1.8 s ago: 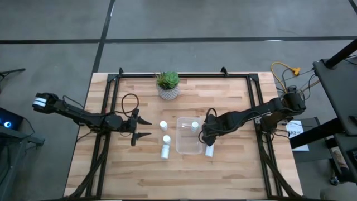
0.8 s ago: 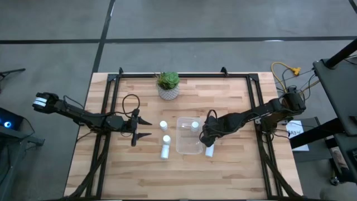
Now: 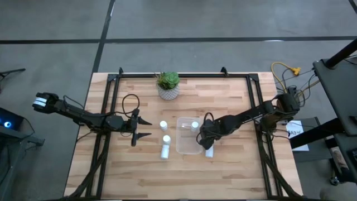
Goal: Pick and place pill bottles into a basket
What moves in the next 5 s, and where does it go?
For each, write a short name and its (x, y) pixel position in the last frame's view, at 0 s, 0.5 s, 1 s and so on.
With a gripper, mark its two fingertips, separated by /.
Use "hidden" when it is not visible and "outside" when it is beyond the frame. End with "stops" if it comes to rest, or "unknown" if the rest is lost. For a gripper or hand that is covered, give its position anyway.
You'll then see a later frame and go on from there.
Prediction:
white pill bottle: hidden hidden (209, 126) (206, 125) (203, 126) (200, 128) (198, 129) (197, 130) (197, 128) stops
robot's left gripper: (152, 125)/(151, 133) (153, 123)/(152, 132) (156, 124)/(154, 134) (165, 128)/(163, 137) (175, 130)/(173, 139) (177, 126)/(175, 135) (182, 122)/(181, 130) (183, 122)/(181, 130) (185, 119)/(184, 133) (185, 124)/(184, 137) (189, 121)/(189, 133)
robot's right gripper: (207, 140)/(212, 136) (207, 137)/(210, 134) (207, 130)/(209, 126) (204, 130)/(205, 126) (203, 131)/(204, 127) (199, 134)/(199, 130) (197, 135)/(196, 131) (196, 136)/(195, 131) (196, 134)/(195, 130) stops

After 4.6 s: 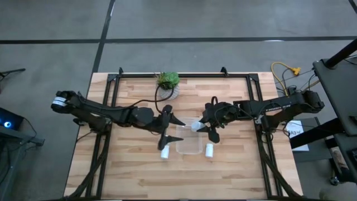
white pill bottle: (198, 126) (196, 127) (196, 128) (196, 128) (195, 128) (194, 128) (194, 128) (193, 128) (193, 127) (193, 128) (190, 124)
robot's left gripper: (185, 124)/(184, 137) (189, 120)/(188, 132) (190, 118)/(190, 129) (191, 118)/(191, 130) (192, 120)/(192, 131) (193, 119)/(192, 131) (193, 119)/(192, 131) (193, 123)/(192, 130) (193, 123)/(192, 129) (192, 123)/(192, 129) (188, 119)/(188, 124)

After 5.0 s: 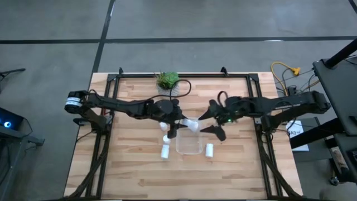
white pill bottle: (190, 124) (184, 121) (185, 121) (185, 123) (185, 125) stops
robot's left gripper: (188, 119)/(188, 124) (183, 117)/(183, 122) (185, 117)/(184, 122) (185, 121)/(184, 125) (185, 121)/(184, 125) (185, 123)/(184, 128) (186, 124)/(185, 129) (186, 123)/(185, 130) (187, 121)/(186, 128) (184, 113)/(183, 121) (175, 117)/(173, 126)
robot's right gripper: (200, 130)/(199, 120) (215, 108)/(216, 98) (215, 109)/(216, 100) (215, 110)/(216, 101) (216, 109)/(217, 101) (216, 110)/(217, 101) (216, 110)/(217, 102) (216, 110)/(217, 102) (216, 110)/(217, 102) (215, 115)/(216, 106) (214, 129)/(212, 121)

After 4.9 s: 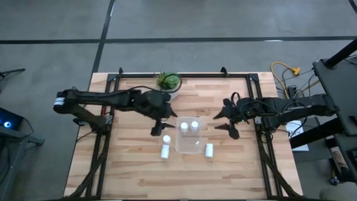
robot's left gripper: (177, 116)/(175, 125) (169, 119)/(168, 128) (166, 127)/(164, 135) (164, 135)/(162, 143) stops
robot's right gripper: (214, 128)/(213, 120) (211, 131)/(210, 124) (209, 134)/(208, 126) (209, 134)/(208, 126) (209, 134)/(208, 127) (210, 136)/(208, 129) (211, 141)/(209, 133) (212, 141)/(210, 134) (213, 146)/(211, 138) (213, 148)/(211, 139) (215, 148)/(212, 140)

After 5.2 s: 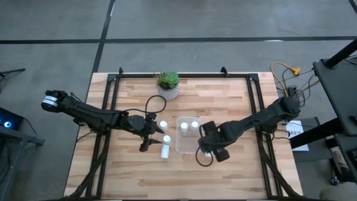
robot's right gripper: (212, 148)/(209, 140) (209, 151)/(204, 143) (207, 151)/(203, 143) (206, 153)/(201, 146) (213, 150)/(207, 145) (214, 151)/(207, 147) (213, 152)/(207, 147) (204, 155)/(205, 147) (209, 150)/(216, 147) (209, 149)/(216, 149) (205, 151)/(212, 151)

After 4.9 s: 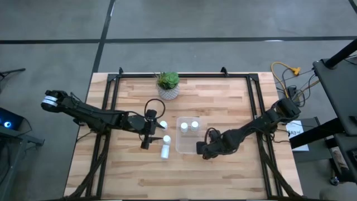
white pill bottle: hidden hidden hidden hidden hidden (200, 128) (196, 128) (191, 132) stops
robot's left gripper: (165, 129)/(163, 138) (165, 129)/(163, 138) (165, 129)/(163, 138) (165, 129)/(163, 138) (165, 129)/(163, 138) (168, 127)/(166, 135) (173, 123)/(172, 130) (183, 125)/(183, 130) (188, 128)/(186, 133) (189, 132)/(187, 138) (190, 132)/(186, 139)
robot's right gripper: (204, 151)/(212, 151) (207, 150)/(214, 150) (210, 150)/(217, 150) (211, 151)/(216, 150) (214, 147)/(218, 145) (205, 133)/(208, 129) (198, 133)/(200, 127) (193, 137)/(194, 131) stops

